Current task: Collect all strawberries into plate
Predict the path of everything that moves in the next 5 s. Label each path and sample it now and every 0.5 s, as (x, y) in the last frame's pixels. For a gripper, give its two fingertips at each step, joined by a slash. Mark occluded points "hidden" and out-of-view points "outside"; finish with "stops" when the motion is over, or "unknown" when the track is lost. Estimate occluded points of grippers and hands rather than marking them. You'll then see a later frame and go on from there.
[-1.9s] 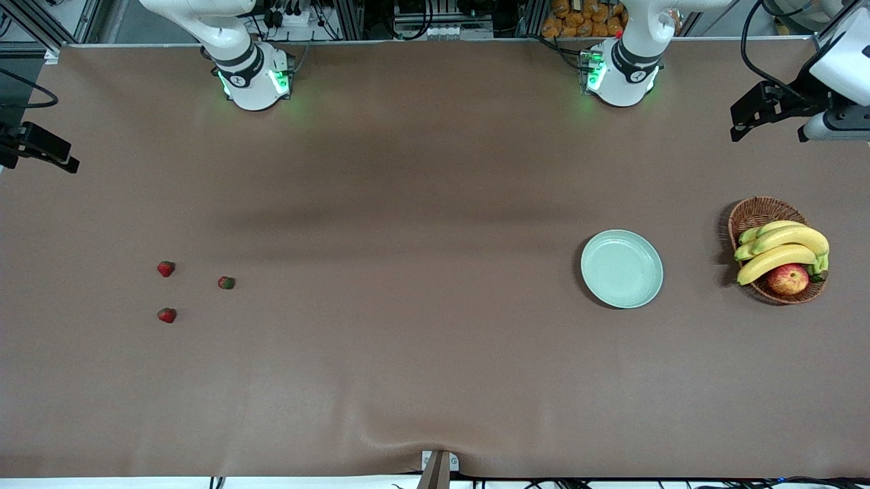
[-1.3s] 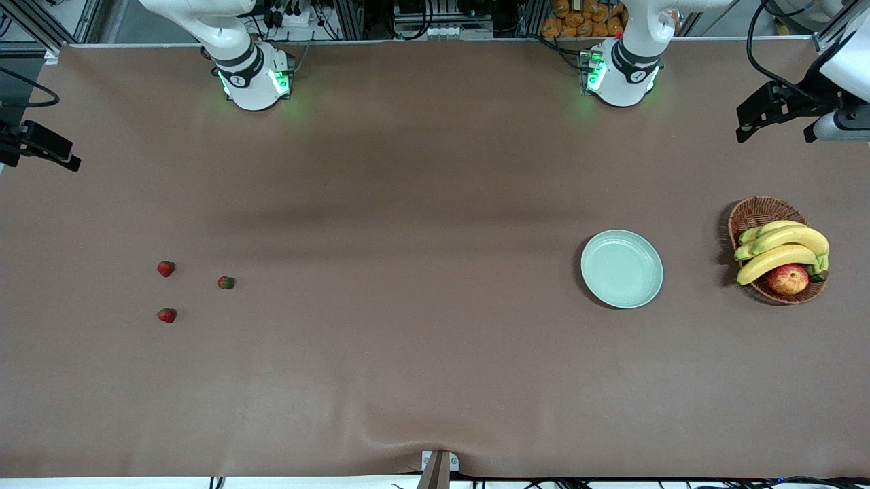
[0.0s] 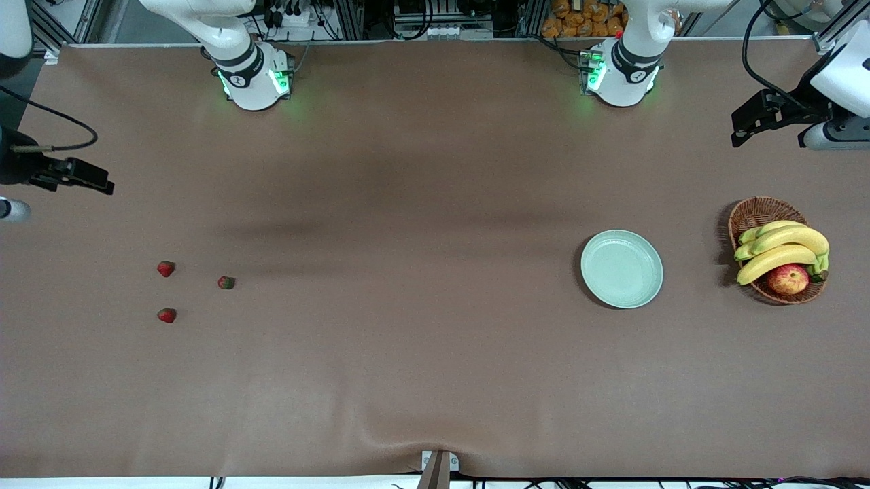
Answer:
robot's left gripper: (736, 143)/(797, 143) (727, 152)/(787, 151) (728, 154)/(788, 153) (732, 155)/(792, 155) (722, 168)/(780, 168) (725, 169)/(783, 168) (729, 168)/(789, 167) (731, 168)/(790, 167) (733, 168)/(793, 167) (743, 167)/(804, 165) (748, 168)/(809, 165)
robot's right gripper: (59, 186)/(110, 189) (112, 236)/(156, 239) (166, 270)/(205, 270) (197, 277)/(232, 277) (202, 283)/(236, 283) (202, 282)/(237, 282) (214, 283)/(230, 283) (215, 285)/(228, 285) (228, 301)/(242, 299) (302, 304)/(316, 300) (390, 277)/(404, 275)

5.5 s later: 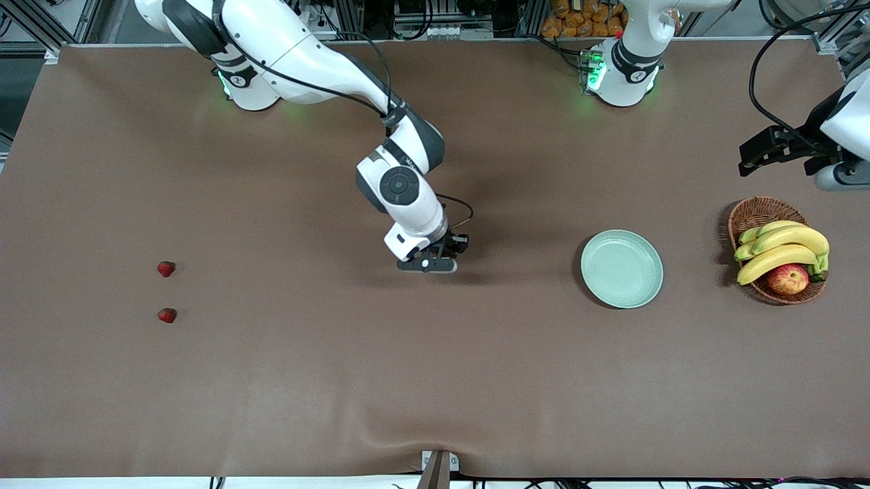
robot's left gripper: (743, 172)/(804, 170) (668, 199)/(721, 194) (569, 245)/(609, 223) (513, 277)/(535, 245) (458, 274)/(470, 242) (445, 267)/(454, 235) (448, 263)/(454, 240) (458, 267)/(461, 256) (546, 278)/(551, 266) (612, 272)/(621, 263) (632, 275)/(644, 264)
robot's right gripper: (441, 254)/(454, 254) (446, 244)/(462, 245) (425, 252)/(460, 256) (349, 269)/(389, 274) (255, 287)/(295, 285) (152, 308)/(192, 299) (143, 320)/(180, 309) (147, 321)/(182, 309) (151, 320)/(180, 310) (159, 318)/(171, 314) (164, 326)/(177, 320)

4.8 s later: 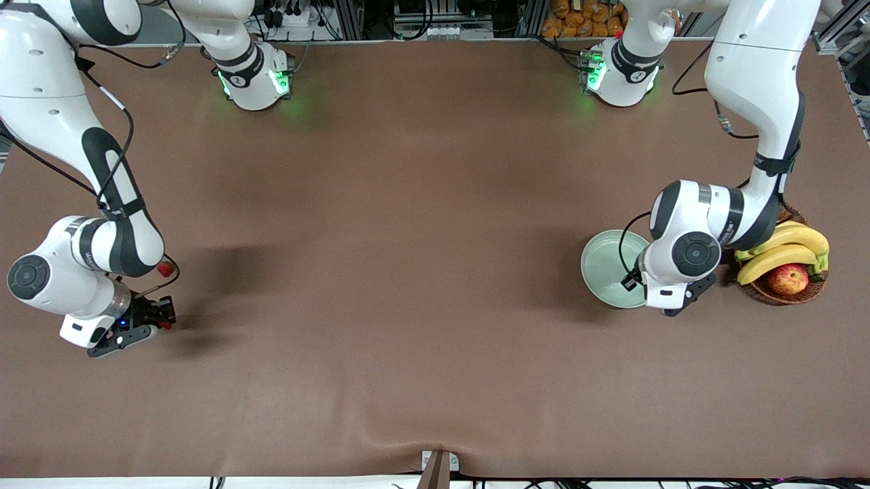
red strawberry: (165, 323) (202, 327) (287, 328) (386, 314) (434, 294) (443, 298) (449, 303) stops
robot's left gripper: (633, 275)/(643, 266) (633, 278)/(660, 259) (624, 262)/(661, 240) (624, 260)/(668, 242) (593, 250)/(639, 237) (572, 245)/(618, 232) (530, 249)/(572, 232) (480, 274)/(511, 251) (467, 323)/(479, 288) (469, 330)/(462, 295) (462, 324)/(453, 291)
robot's right gripper: (159, 324)/(171, 319) (195, 331)/(207, 323) (283, 334)/(294, 324) (387, 319)/(397, 310) (431, 299)/(441, 291) (447, 295)/(457, 287) (410, 325)/(440, 307) (331, 333)/(368, 317) (258, 310)/(298, 298) (179, 278)/(218, 272) (138, 260)/(173, 260)

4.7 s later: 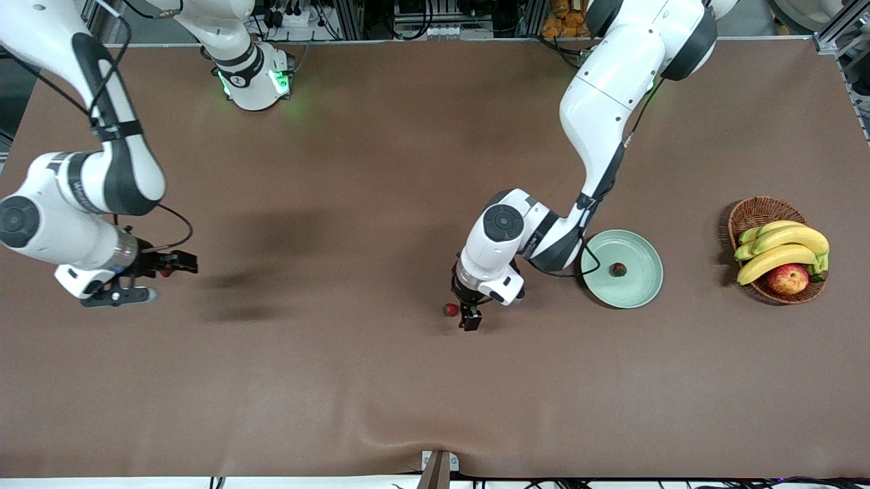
red strawberry: (450, 310) (450, 310) (450, 310) hidden hidden hidden hidden (646, 265) stops
red strawberry: (166, 269) (166, 269) (166, 269) (166, 269) (164, 273) (196, 283) (246, 295) hidden hidden (440, 288) (424, 287)
robot's left gripper: (463, 326)/(455, 292) (460, 323)/(450, 291) (452, 318)/(447, 296) (472, 313)/(471, 300) (558, 273)/(562, 260) (629, 259)/(636, 249) (640, 267)/(651, 253) (640, 266)/(668, 239) (598, 243)/(632, 217) (542, 235)/(576, 210) (464, 248)/(494, 222)
robot's right gripper: (154, 273)/(193, 269) (143, 258)/(176, 260) (145, 257)/(177, 261) (148, 261)/(179, 264) (160, 264)/(171, 264) (178, 285)/(190, 282) (288, 293)/(300, 287) (390, 292)/(402, 287) (440, 279)/(451, 275) (426, 280)/(453, 271) (361, 291)/(400, 284)

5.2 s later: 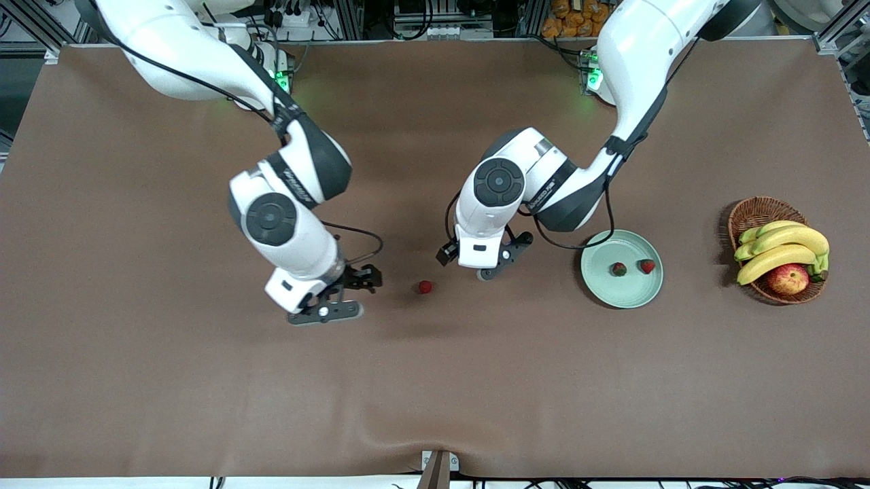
robot's left gripper: (449, 258)/(478, 232) (423, 287)/(446, 261) (416, 293)/(437, 268) (417, 292)/(434, 272) (421, 289)/(429, 281) (444, 299)/(452, 288) (518, 273)/(526, 263) (585, 258)/(595, 249) (622, 262)/(631, 254) (612, 258)/(622, 250) (609, 259)/(622, 251)
robot's right gripper: (328, 295)/(370, 289) (215, 283)/(262, 276) (103, 244)/(156, 241) (41, 209)/(96, 207) (39, 188)/(92, 189) (43, 181)/(96, 183) (36, 180)/(88, 183) (33, 179)/(86, 181) (51, 178)/(104, 177) (73, 175)/(128, 171) (71, 174)/(125, 170)

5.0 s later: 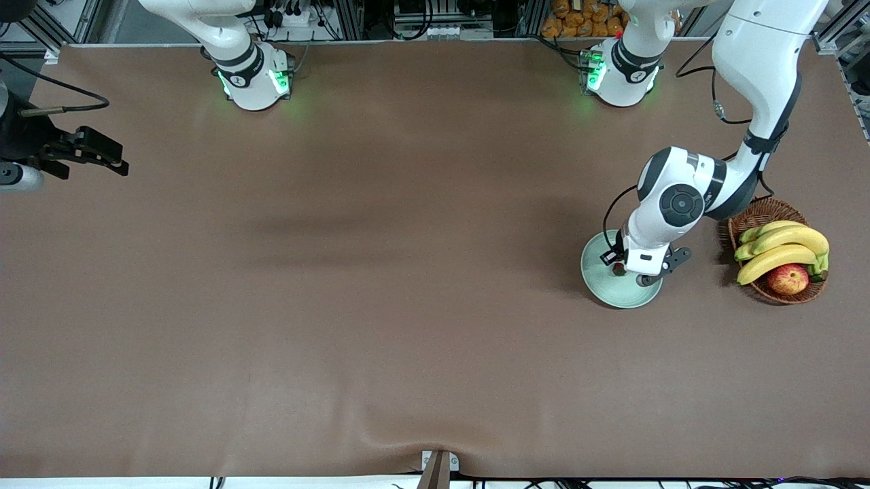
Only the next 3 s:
robot's left gripper: (610, 259)/(621, 251) (603, 260)/(635, 239) (602, 252)/(640, 231) (634, 227)/(682, 208) (700, 191)/(760, 184) (734, 155)/(794, 144) (761, 139)/(820, 126)
robot's right gripper: (71, 174)/(125, 170) (52, 166)/(105, 166) (52, 165)/(106, 164) (47, 159)/(102, 157) stops

